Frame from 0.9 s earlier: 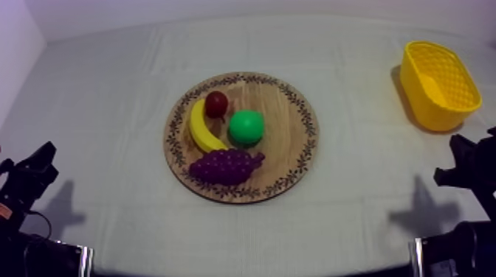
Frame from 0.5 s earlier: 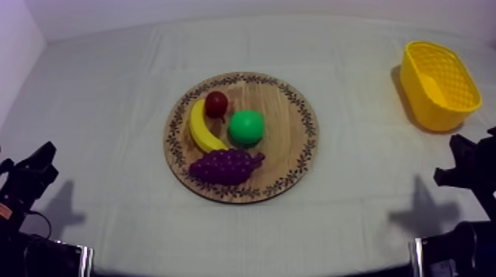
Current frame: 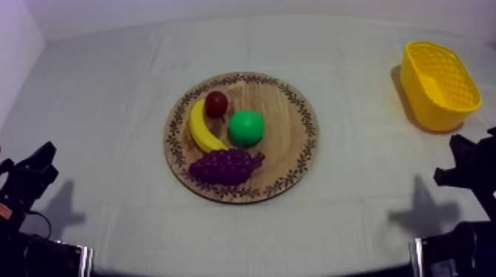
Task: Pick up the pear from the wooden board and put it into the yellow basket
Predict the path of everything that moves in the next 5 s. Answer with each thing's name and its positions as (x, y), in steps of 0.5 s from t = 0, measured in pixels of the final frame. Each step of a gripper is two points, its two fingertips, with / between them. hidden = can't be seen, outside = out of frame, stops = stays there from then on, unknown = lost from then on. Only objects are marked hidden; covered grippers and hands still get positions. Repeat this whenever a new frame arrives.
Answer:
robot's right gripper: (454, 137)/(454, 137) (454, 137)/(454, 137) (453, 137)/(453, 137) (463, 89)/(464, 89) (396, 9)/(399, 10) (311, 33)/(322, 35) (266, 85)/(295, 84) (236, 118)/(278, 112) (226, 123)/(269, 118) (220, 127)/(262, 122) (223, 133)/(257, 127)

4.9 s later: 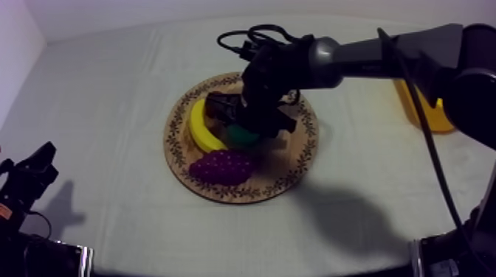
green toy pear: (244, 129) (260, 93) (357, 0) (405, 24) (445, 47) (447, 68) (449, 76) (434, 80) (423, 80) stops
robot's right gripper: (223, 133)/(257, 127) (236, 102)/(271, 99) outside/(356, 1) (413, 1)/(443, 11) (415, 41)/(444, 50) (419, 64)/(447, 71) (420, 72)/(448, 79) (418, 70)/(452, 79) (430, 58)/(446, 61) (429, 66)/(430, 66) (454, 110)/(455, 110)

